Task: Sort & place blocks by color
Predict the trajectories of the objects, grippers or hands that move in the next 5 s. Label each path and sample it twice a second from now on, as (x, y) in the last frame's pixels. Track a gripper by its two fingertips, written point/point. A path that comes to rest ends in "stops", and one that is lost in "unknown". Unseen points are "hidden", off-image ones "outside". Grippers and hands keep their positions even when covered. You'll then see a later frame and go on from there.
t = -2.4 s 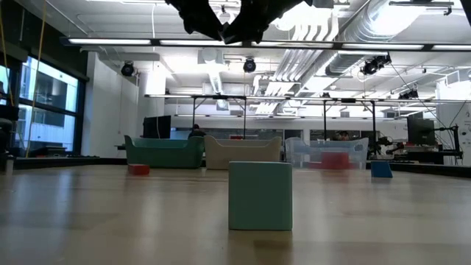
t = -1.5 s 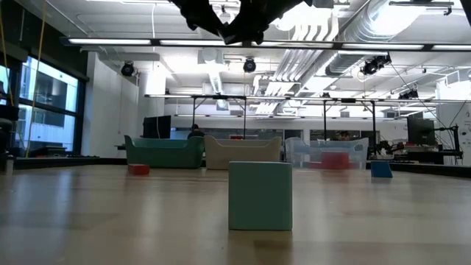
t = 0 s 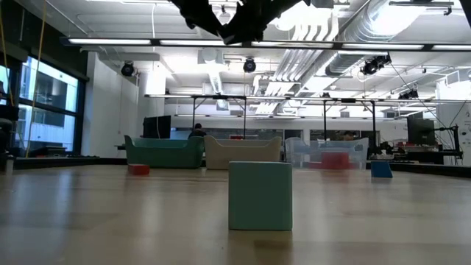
small green block: (225, 34) (218, 43) (196, 66) (173, 95) (163, 113) (157, 132) (158, 145) (158, 146) stops
robot's left gripper: (223, 32)/(223, 32) (218, 40)/(218, 40) (193, 62)/(193, 62) (169, 95)/(169, 95) (159, 114)/(159, 114) (158, 130)/(158, 130) (159, 144)/(159, 144) (157, 144)/(160, 144) (156, 141)/(162, 141) (173, 116)/(178, 116) (183, 105)/(187, 104)
robot's right gripper: (221, 36)/(225, 43) (227, 30)/(231, 37) (232, 35)/(236, 42) (232, 36)/(238, 43) (233, 38)/(242, 46) (233, 39)/(242, 47) (235, 41)/(244, 49) (240, 46)/(249, 54) (260, 55)/(272, 65) (287, 56)/(303, 61) (305, 55)/(323, 58)

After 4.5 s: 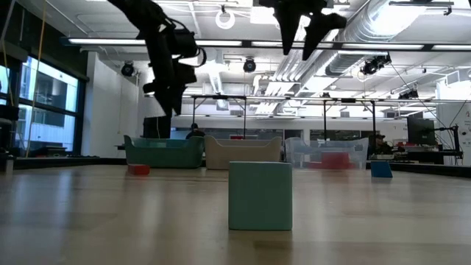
blue block: (381, 169) (381, 169) (381, 169) (381, 169) (381, 169) (381, 169) (365, 158) (339, 135) (310, 99) (282, 62) (265, 57)
robot's left gripper: (173, 116)/(178, 116) (183, 105)/(187, 104) (183, 105)/(187, 105) (183, 105)/(187, 105) (183, 105)/(187, 105) (185, 104)/(189, 104) stops
robot's right gripper: (287, 56)/(303, 61) (305, 55)/(323, 58) (340, 98)/(359, 94) (351, 130)/(373, 127) (366, 151)/(390, 150) (369, 171)/(395, 171) (375, 175)/(388, 175) (319, 140)/(329, 143) (274, 95)/(281, 100) (259, 56)/(263, 61) (257, 46)/(261, 50)

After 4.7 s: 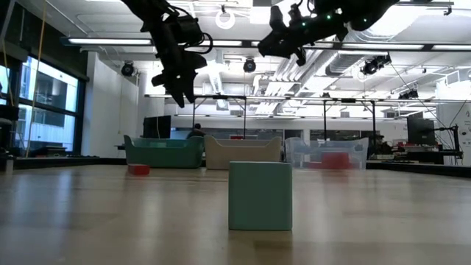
blue block: (270, 47) (262, 63) (254, 89) (249, 122) (249, 137) hidden hidden hidden hidden hidden hidden
robot's left gripper: (185, 105)/(191, 103) (185, 105)/(191, 103) (186, 105)/(192, 103) (187, 104)/(193, 103) (189, 104)/(195, 102) (191, 103)/(197, 101) (191, 103)/(197, 101) (178, 107)/(188, 105) (162, 108)/(177, 106) (169, 104)/(182, 101) (170, 100)/(186, 98)
robot's right gripper: (258, 47)/(262, 52) (256, 53)/(260, 57) (244, 93)/(249, 96) (242, 126)/(247, 128) (243, 148)/(248, 150) (246, 150)/(252, 151) (244, 149)/(252, 150) (239, 124)/(247, 126) (253, 97)/(260, 99) (265, 85)/(273, 87) (269, 87)/(275, 89)

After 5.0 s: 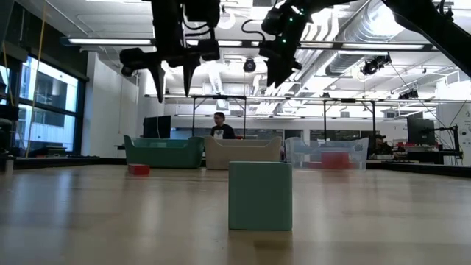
flat red block: (138, 169) (138, 169) (138, 169) (138, 169) (138, 169) (137, 170) (139, 165) (154, 150) (178, 119) (194, 96) (202, 80)
robot's left gripper: (170, 100)/(186, 98) (146, 122)/(164, 122) (139, 146)/(158, 146) (136, 154)/(155, 154) (131, 175)/(150, 176) (133, 176)/(143, 177) (138, 175)/(139, 175) (149, 155)/(149, 155) (170, 123)/(170, 123) (188, 100)/(188, 100) (195, 89)/(195, 89)
robot's right gripper: (269, 87)/(275, 89) (268, 87)/(274, 88) (268, 87)/(273, 88) (268, 87)/(273, 88) (268, 87)/(274, 88) (266, 86)/(272, 88) (267, 87)/(272, 88) (267, 82)/(273, 88) (252, 67)/(259, 77) (232, 49)/(239, 62) (222, 46)/(231, 59)

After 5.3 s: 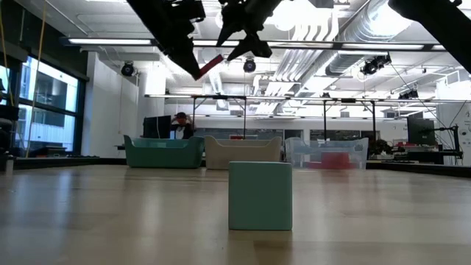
flat red block: (208, 67) (215, 52) (219, 50) (232, 58) (248, 69) (263, 79) (282, 92) (301, 105) (309, 120) (308, 135) (309, 146)
robot's left gripper: (201, 77)/(201, 77) (209, 62)/(209, 62) (210, 59)/(210, 59) (209, 59)/(209, 59) (209, 59)/(210, 60) (206, 59)/(209, 61) (199, 67)/(202, 68) (194, 71)/(198, 73) stops
robot's right gripper: (219, 47)/(228, 60) (216, 46)/(226, 59) (216, 47)/(218, 50) (216, 47)/(218, 50) (228, 58)/(230, 60) (261, 76)/(263, 77) (276, 85)/(277, 85) (300, 105)/(301, 104) (307, 116)/(309, 115) (301, 135)/(303, 135) (306, 145)/(308, 146)

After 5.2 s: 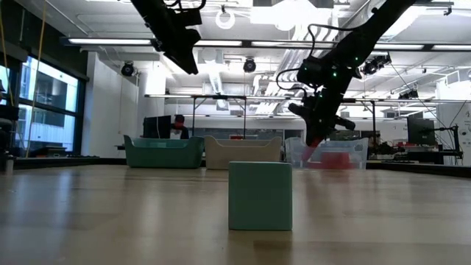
flat red block: (311, 149) (313, 165) stops
robot's left gripper: (193, 72)/(196, 74) (193, 72)/(196, 74) (193, 72)/(196, 74) (190, 74)/(194, 76) (182, 63)/(185, 64) (176, 44)/(179, 40) (166, 17)/(168, 5) outside stops
robot's right gripper: (307, 146)/(310, 147) (307, 147)/(315, 148) (297, 130)/(305, 134) (281, 109)/(288, 115) (266, 80)/(274, 90) (271, 50)/(280, 65) (309, 12)/(313, 37) outside outside outside (271, 17)/(263, 59)

